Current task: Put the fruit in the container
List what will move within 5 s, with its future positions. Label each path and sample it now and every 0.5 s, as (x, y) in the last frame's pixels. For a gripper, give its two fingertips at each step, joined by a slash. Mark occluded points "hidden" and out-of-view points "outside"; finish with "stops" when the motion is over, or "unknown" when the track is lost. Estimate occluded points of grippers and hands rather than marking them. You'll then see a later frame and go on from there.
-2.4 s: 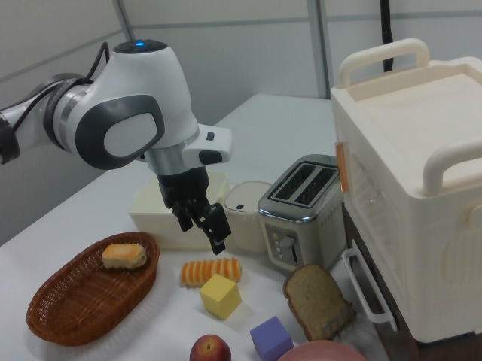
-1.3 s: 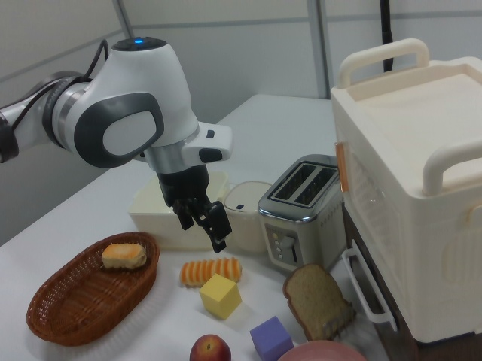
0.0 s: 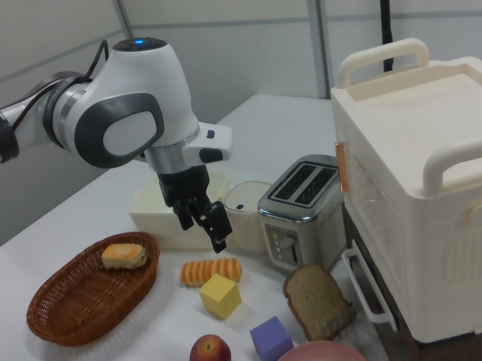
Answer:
gripper: (220, 249)/(191, 228) (219, 252)/(190, 232) (207, 283)/(179, 259) (205, 290)/(177, 265) (215, 296)/(188, 270) (212, 326)/(187, 298) (216, 354)/(190, 325) (219, 353)/(192, 328) (221, 357)/(192, 335) (222, 359)/(193, 339) outside/(196, 348)

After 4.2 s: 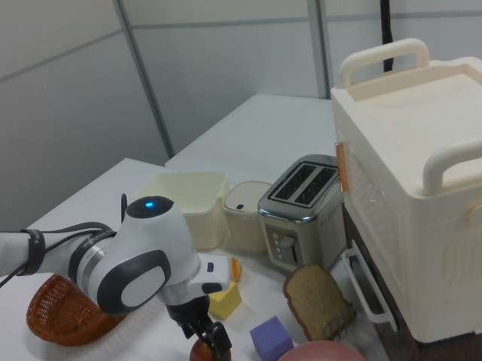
red apple: (210, 354) (212, 354) (214, 354) (212, 335) (202, 282) (193, 230) (187, 194) (190, 195) (191, 199) (191, 205) (197, 206)
gripper: (221, 359)/(193, 336) outside/(194, 343) outside/(200, 350) (233, 345)/(210, 327) (218, 239)/(196, 224) (200, 203)/(180, 193) (195, 193)/(175, 187) (201, 190)/(180, 186) (200, 204)/(179, 202) stops

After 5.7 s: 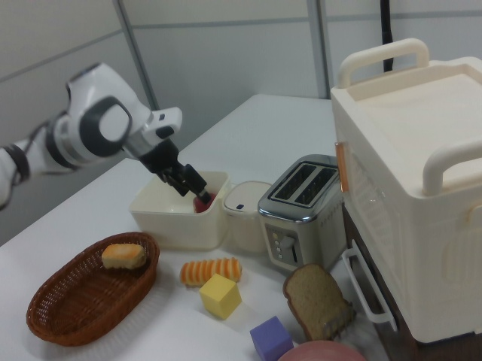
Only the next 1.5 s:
gripper: (207, 201)/(187, 193) (190, 226)/(169, 215) (213, 250)/(187, 230) (207, 249)/(179, 229)

